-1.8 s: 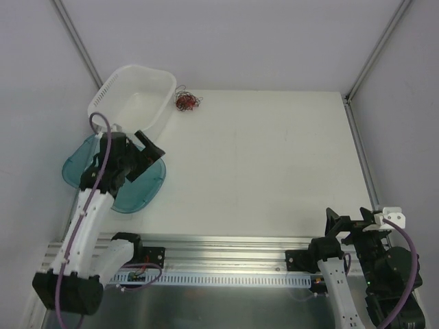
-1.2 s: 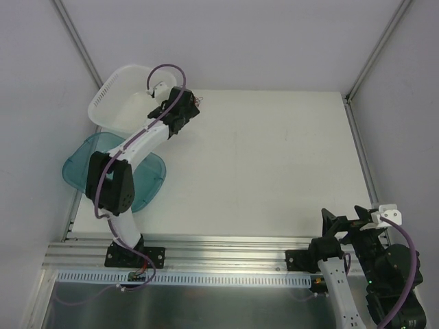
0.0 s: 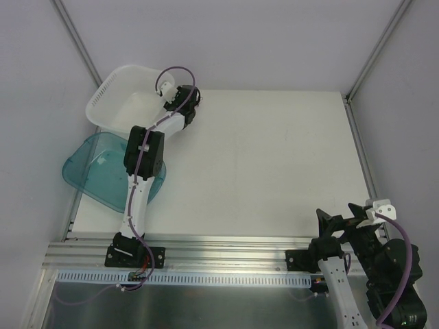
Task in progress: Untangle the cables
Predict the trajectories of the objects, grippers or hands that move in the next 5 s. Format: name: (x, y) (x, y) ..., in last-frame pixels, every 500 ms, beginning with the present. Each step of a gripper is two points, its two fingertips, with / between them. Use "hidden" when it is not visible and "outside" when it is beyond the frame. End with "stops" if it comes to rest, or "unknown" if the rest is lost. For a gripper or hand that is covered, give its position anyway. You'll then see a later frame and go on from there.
tangled red and black cables: (187, 101) (191, 102) (210, 120) (232, 172) (236, 202) (234, 204) (236, 204) (238, 205) (264, 188) (250, 180) (239, 177)
thin black cable: hidden (191, 102) (210, 120) (232, 172) (237, 200) (236, 202) (238, 202) (240, 202) (263, 185) (248, 175) (240, 172)
robot's left gripper: (179, 109)/(187, 101) (184, 108)/(184, 107) (203, 127)/(204, 126) (226, 175)/(227, 175) (222, 196)/(223, 196) (223, 201)/(225, 201) (225, 203)/(227, 203) (223, 201)/(225, 201) (208, 193)/(226, 195) (212, 196)/(227, 201) (226, 192)/(240, 200)
robot's right gripper: (319, 208)/(349, 203) (319, 208)/(349, 203) (315, 208)/(344, 202) (292, 198)/(315, 196) (267, 202)/(285, 204) (247, 197)/(259, 198) (237, 203)/(244, 203) (252, 199)/(252, 199) (260, 182)/(260, 182) (249, 172)/(249, 172) (246, 168)/(246, 168)

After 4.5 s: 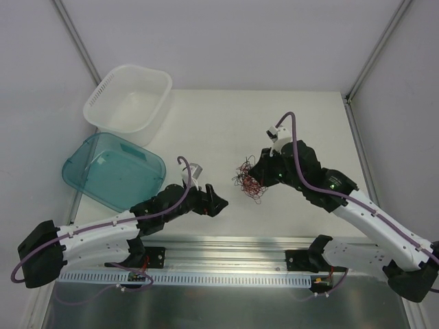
tangled red and black cables: (250, 180) (239, 177) (234, 177) (229, 177) (195, 176) (199, 181) (230, 193) (232, 198) (233, 201) (233, 205) (233, 205)
thin black cable: (248, 175) (240, 172) (252, 167) (264, 163) (291, 169) (328, 130) (281, 160) (267, 171) (255, 181) (243, 189) (236, 181)
robot's left gripper: (212, 196)/(227, 201) (226, 192)/(240, 200) (236, 185)/(244, 188) (223, 185)/(224, 185) (189, 188)/(190, 188) (194, 188)/(195, 188) (207, 185)/(228, 191) (217, 173)/(235, 187) (226, 175)/(237, 190) (235, 186)/(236, 187) (231, 182)/(232, 182)
robot's right gripper: (249, 172)/(249, 172) (246, 168)/(246, 168) (243, 170)/(243, 170) (282, 165)/(282, 165) (323, 165)/(323, 165) (342, 134)/(342, 134) (289, 158)/(289, 158) (261, 172)/(261, 172) (248, 186)/(248, 186) (248, 192)/(248, 192) (245, 195)/(252, 185)

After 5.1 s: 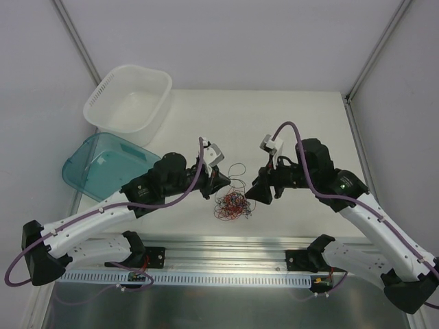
tangled red and black cables: (233, 205) (233, 205) (233, 205) (233, 205) (233, 205) (233, 205) (233, 205) (234, 206) (232, 203) (228, 199) (224, 196)
thin black cable: (235, 180) (190, 118) hidden hidden hidden (145, 112) stops
robot's left gripper: (230, 179)/(230, 180) (188, 118)/(189, 118) (134, 78)/(135, 78) (125, 92)/(146, 82) (173, 151)/(194, 151) (207, 201)/(224, 206) (220, 202)/(234, 206) (223, 208)/(230, 210) (225, 204)/(225, 204) (209, 191)/(210, 191) (209, 184)/(210, 184)
robot's right gripper: (245, 195)/(252, 184) (260, 199)/(274, 180) (262, 207)/(277, 190) (258, 209)/(273, 193) (247, 208)/(262, 199) (245, 200)/(255, 198) (246, 195)/(255, 196) (242, 197)/(248, 198) (250, 193)/(250, 193) (296, 161)/(296, 161) (330, 141)/(330, 141)

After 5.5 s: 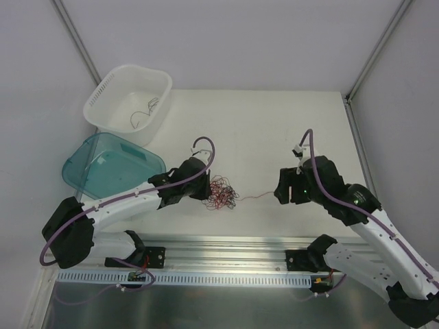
tangled red and black cables: (220, 193) (227, 197) (231, 195) (232, 195) (240, 189) (238, 191) (240, 187) (242, 186) (234, 193) (235, 201) (236, 204)
robot's left gripper: (210, 192)/(211, 192) (218, 194)/(219, 194) (222, 192)/(222, 192) (212, 183)/(227, 192) (212, 184)/(233, 188) (226, 188)/(238, 188) (226, 190)/(226, 190) (204, 183)/(204, 183) (191, 179)/(191, 179) (219, 188)/(219, 188) (221, 186)/(222, 186)
robot's right gripper: (276, 192)/(293, 189) (244, 190)/(257, 188) (236, 188)/(244, 186) (246, 184)/(246, 184) (242, 172)/(242, 172) (240, 176)/(240, 176) (258, 174)/(258, 174) (322, 148)/(322, 148) (319, 169)/(320, 169) (255, 182)/(270, 180) (230, 195)/(239, 193)

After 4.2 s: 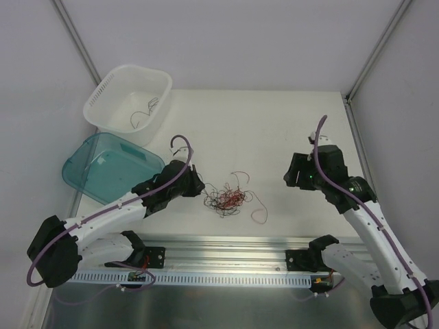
tangled red and black cables: (229, 199) (239, 204) (233, 204) (237, 198) (246, 194) (250, 192) (257, 192) (239, 188) (199, 187) (206, 189) (217, 200)
robot's left gripper: (203, 185)/(204, 185) (222, 189)/(223, 189) (222, 184)/(222, 185) (210, 187)/(213, 187) (208, 192)/(209, 193) (200, 195)/(201, 195) (189, 186)/(190, 185) (185, 157)/(186, 157) (199, 129)/(199, 130) (210, 134)/(211, 134) (210, 132)/(211, 132)
robot's right gripper: (286, 177)/(301, 178) (237, 191)/(249, 188) (226, 194)/(232, 192) (241, 176)/(241, 176) (269, 148)/(269, 148) (330, 122)/(330, 122) (351, 125)/(351, 125) (329, 181)/(329, 181) (290, 180)/(308, 184) (236, 175)/(252, 171) (218, 187)/(231, 183)

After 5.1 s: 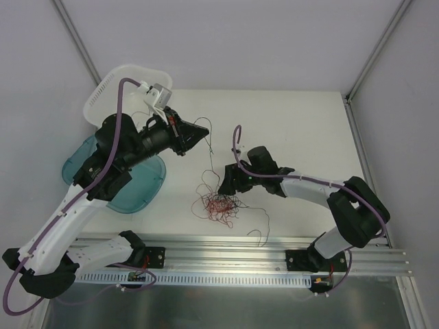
tangled red and black cables: (219, 204) (241, 192) (278, 175) (281, 182) (279, 184) (279, 184) (279, 184) (279, 184) (278, 184) (276, 184) (283, 182)
robot's left gripper: (208, 129)/(209, 130) (182, 105)/(183, 106) (145, 101)/(146, 101) (168, 134)/(169, 134) (192, 184)/(207, 188) (227, 180)/(242, 200) (258, 183)/(264, 203) (266, 190)/(269, 201) (268, 190)/(268, 191) (262, 175)/(263, 175) (208, 135)/(209, 135)
robot's right gripper: (219, 191)/(229, 188) (241, 193)/(241, 193) (302, 177)/(302, 177) (310, 176)/(311, 176) (286, 179)/(305, 182) (291, 180)/(312, 184) (294, 181)/(316, 188) (289, 183)/(309, 192) (275, 185)/(293, 194) (278, 191)/(281, 192) (294, 192)/(294, 192)

